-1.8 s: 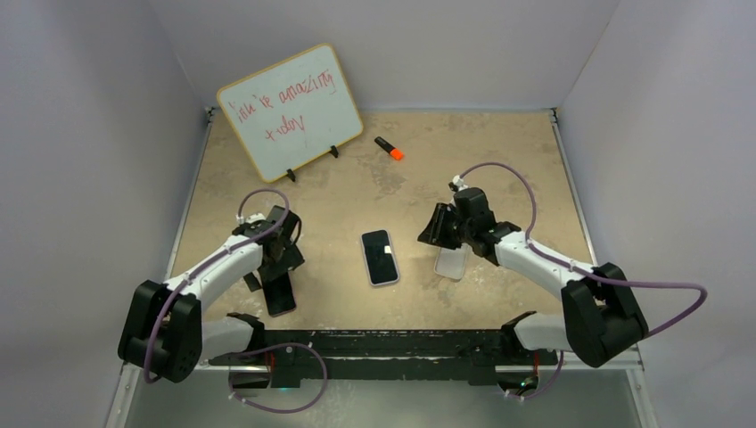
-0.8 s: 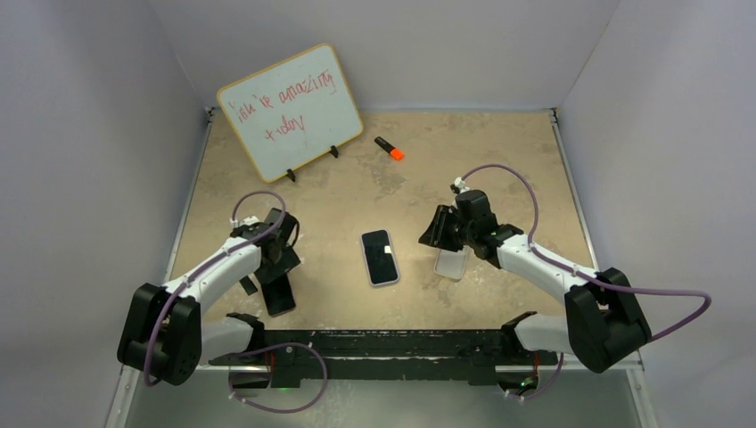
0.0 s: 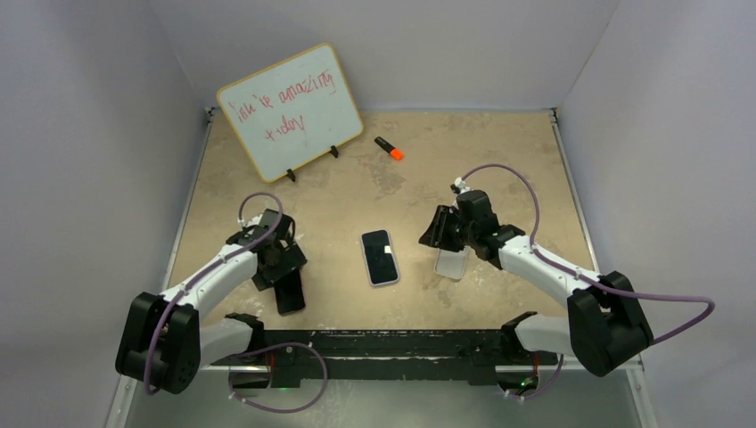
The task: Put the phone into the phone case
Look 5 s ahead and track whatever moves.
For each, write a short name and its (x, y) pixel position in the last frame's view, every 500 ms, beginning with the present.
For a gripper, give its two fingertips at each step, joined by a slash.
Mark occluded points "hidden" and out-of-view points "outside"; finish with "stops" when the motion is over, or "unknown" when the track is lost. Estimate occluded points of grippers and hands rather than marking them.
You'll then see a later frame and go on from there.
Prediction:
black phone: (287, 287) (307, 276) (319, 270) (321, 270) (325, 272) (325, 272) (326, 273) (331, 276) (337, 280) (341, 282) (349, 277)
robot's left gripper: (273, 283)/(300, 266) (293, 272)/(316, 256) (304, 269)/(324, 254) (303, 262)/(335, 255) (311, 257)/(344, 256) (309, 260)/(342, 264) (314, 260)/(340, 263) (323, 266)/(347, 264) (327, 270)/(349, 264) (331, 270)/(352, 263) (332, 266)/(356, 257)
robot's right gripper: (421, 240)/(431, 242) (395, 243)/(408, 244) (351, 269)/(365, 268) (353, 252)/(373, 252) (372, 253)/(396, 253) (379, 251)/(402, 252) (377, 254)/(401, 254) (369, 264)/(383, 264) (356, 281)/(368, 281) (349, 284)/(355, 283) (351, 279)/(351, 279)

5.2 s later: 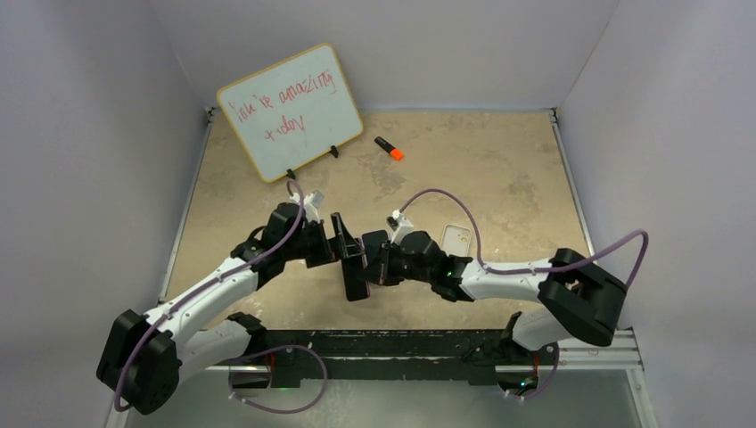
black phone: (354, 272) (406, 251) (451, 233) (451, 239) (451, 245) stops
robot's left gripper: (338, 257)/(363, 250) (354, 239)/(375, 239) (382, 233)/(400, 231) (410, 239)/(426, 238) (420, 248)/(434, 248) (428, 252)/(441, 252) (430, 255)/(442, 256) (432, 255)/(443, 255) (432, 245)/(443, 245) (438, 248)/(444, 249) (432, 265)/(436, 265)
robot's right gripper: (360, 274)/(360, 274) (415, 237)/(415, 237) (452, 238)/(452, 238) (458, 246)/(459, 246) (456, 250)/(456, 250) (453, 251)/(453, 251) (448, 250)/(448, 250) (453, 257)/(461, 262) (462, 250)/(468, 253) (462, 255)/(462, 255) (456, 254)/(461, 256)

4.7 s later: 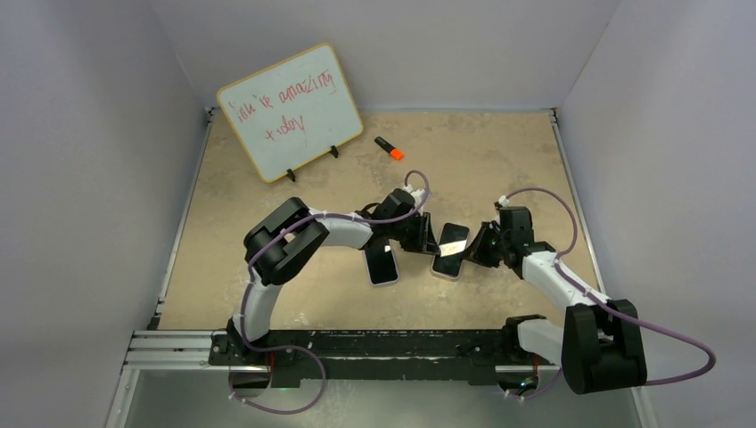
black phone: (451, 251) (450, 249) (449, 250) (446, 248) (434, 246) (431, 245) (431, 242) (431, 237) (426, 215) (423, 218) (418, 229)
clear phone case: (451, 252) (450, 251) (449, 252) (446, 250) (435, 247) (433, 246) (432, 243) (431, 238) (426, 215) (423, 218) (418, 229)
robot's left gripper: (436, 253)/(440, 253) (431, 265)/(438, 265) (425, 248)/(434, 248) (431, 250)/(437, 250) (419, 256)/(426, 256) (418, 256)/(425, 257) (416, 256)/(426, 257) (401, 229)/(420, 229) (400, 216)/(411, 217) (417, 222)/(421, 223) (419, 229)/(420, 229)
robot's right gripper: (460, 255)/(461, 256) (452, 252)/(465, 258) (447, 247)/(468, 260) (439, 240)/(457, 253) (432, 232)/(443, 245) (432, 238)/(440, 247) (436, 249)/(437, 250) (438, 239)/(439, 239) (437, 219)/(437, 219) (434, 222)/(434, 222) (433, 227)/(432, 225)

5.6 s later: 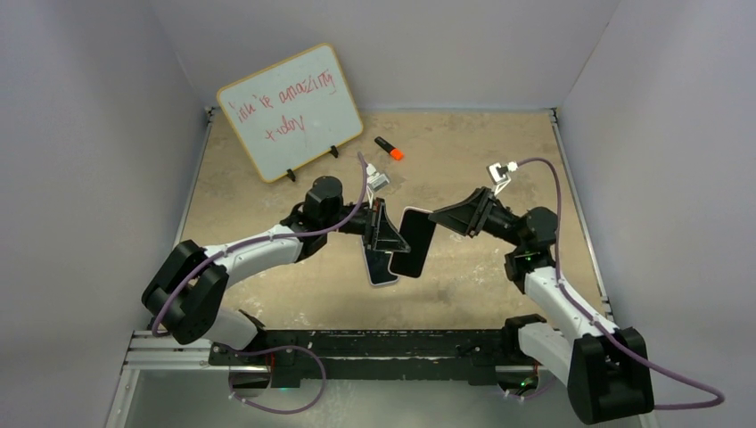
black phone: (412, 242) (410, 247) (407, 253) (403, 261) (401, 268) (403, 265) (403, 261) (402, 262) (402, 260) (409, 216) (410, 199)
clear phone case: (412, 242) (410, 247) (407, 253) (403, 261) (401, 268) (403, 265) (403, 261) (402, 262) (402, 260) (409, 216) (410, 199)
robot's left gripper: (410, 246)/(411, 248) (408, 250)/(408, 251) (399, 239)/(404, 247) (394, 222)/(401, 233) (395, 221)/(400, 226) (392, 220)/(402, 231) (400, 223)/(404, 232) (400, 230)/(400, 231) (386, 225)/(395, 233) (336, 198)/(365, 214) (345, 212)/(374, 222)
robot's right gripper: (430, 214)/(430, 213) (414, 227)/(414, 226) (411, 228)/(411, 228) (403, 241)/(403, 241) (402, 246)/(402, 246) (408, 245)/(407, 244) (406, 241)/(406, 240) (406, 240)/(406, 239) (404, 240)/(404, 239) (407, 197)/(409, 197) (414, 185)/(415, 186)

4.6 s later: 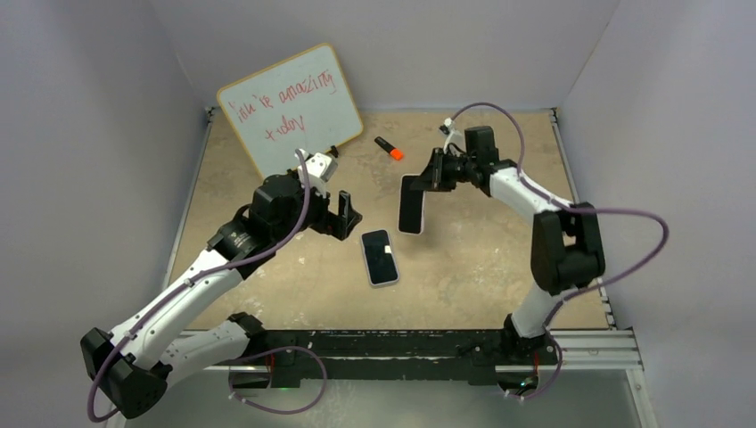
black phone: (411, 205) (410, 198) (389, 196) (385, 194) (380, 192) (371, 198) (355, 213) (339, 239) (331, 249) stops
clear phone case: (411, 205) (410, 198) (389, 196) (385, 194) (380, 192) (371, 198) (355, 213) (339, 240) (331, 250) stops
robot's left gripper: (331, 200)/(361, 216) (349, 212)/(376, 218) (375, 196)/(386, 196) (383, 197)/(384, 197) (375, 192)/(377, 191) (369, 195)/(371, 195) (349, 211)/(352, 210) (331, 238)/(333, 237) (317, 253)/(330, 246) (301, 224)/(329, 215) (306, 176)/(333, 178)
robot's right gripper: (413, 188)/(414, 188) (411, 180)/(412, 180) (390, 176)/(390, 177) (391, 194)/(393, 198) (390, 218)/(391, 220) (389, 220)/(391, 221) (395, 219)/(411, 224) (404, 225)/(426, 229) (411, 223)/(436, 227) (424, 208)/(452, 215) (437, 173)/(467, 180)

